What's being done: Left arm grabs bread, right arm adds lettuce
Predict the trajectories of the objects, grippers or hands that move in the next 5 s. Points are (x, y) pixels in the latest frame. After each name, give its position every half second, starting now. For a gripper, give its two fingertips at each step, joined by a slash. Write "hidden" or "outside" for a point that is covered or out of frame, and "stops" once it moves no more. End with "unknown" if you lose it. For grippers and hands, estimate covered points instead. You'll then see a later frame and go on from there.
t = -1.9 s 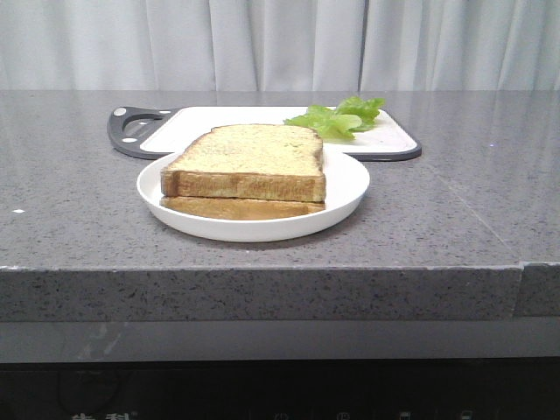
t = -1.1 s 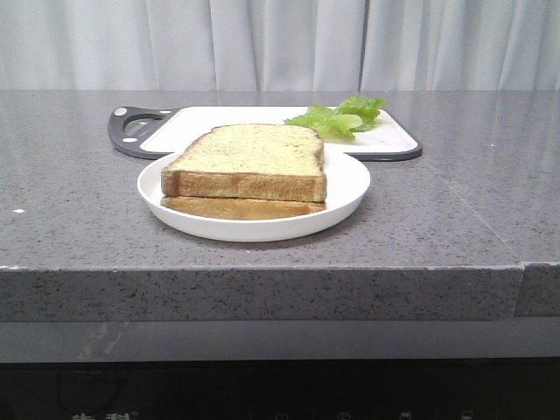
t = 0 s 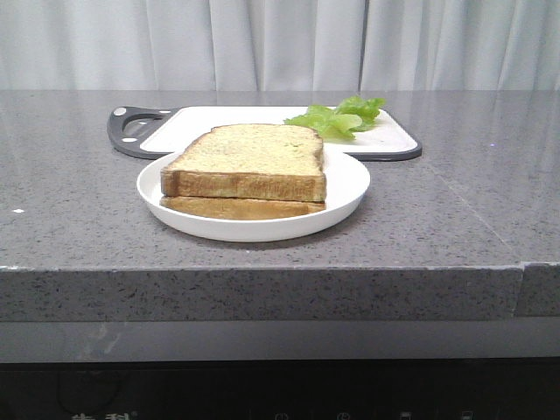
bread slice: (246, 161) (246, 161) (246, 161) (246, 161) (246, 161) (246, 161) (246, 161) (246, 160) (236, 145) (98, 80) (38, 79)
robot's left gripper: outside outside outside outside (153, 73)/(179, 47) (185, 136)/(214, 122) (188, 152)/(216, 138) (197, 152)/(208, 147) (194, 112)/(197, 111) outside outside

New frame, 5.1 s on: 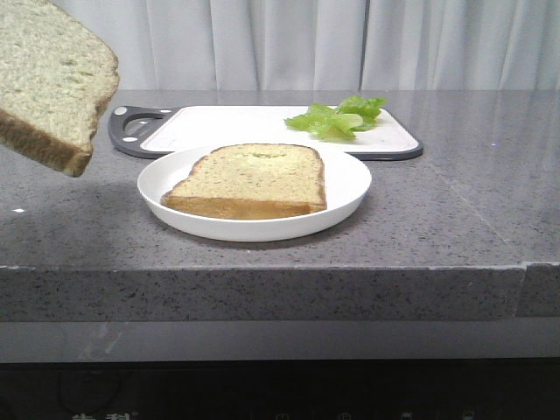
green lettuce leaf: (337, 119) (337, 119) (335, 118) (332, 115) (329, 111) (320, 28) (273, 33) (234, 90) (269, 158) stops
robot's right gripper: outside (411, 28)/(444, 54) (372, 81)/(397, 104) (353, 92)/(375, 116) (354, 107)/(357, 110) outside/(354, 5) (316, 17)/(318, 25) (278, 77)/(281, 83) (292, 100)/(318, 136) outside/(482, 28) outside

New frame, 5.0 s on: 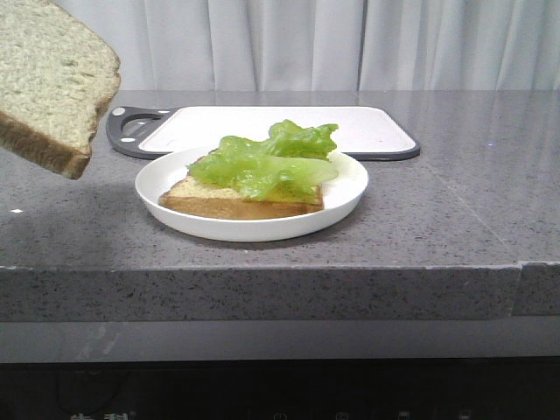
bread slice: (32, 85) (31, 70) (117, 22) (203, 40) (243, 94) (259, 135) (264, 138) stops
robot's left gripper: outside outside outside outside (203, 76)/(205, 73) (198, 102)/(207, 83) (141, 106)/(166, 63) outside outside stops

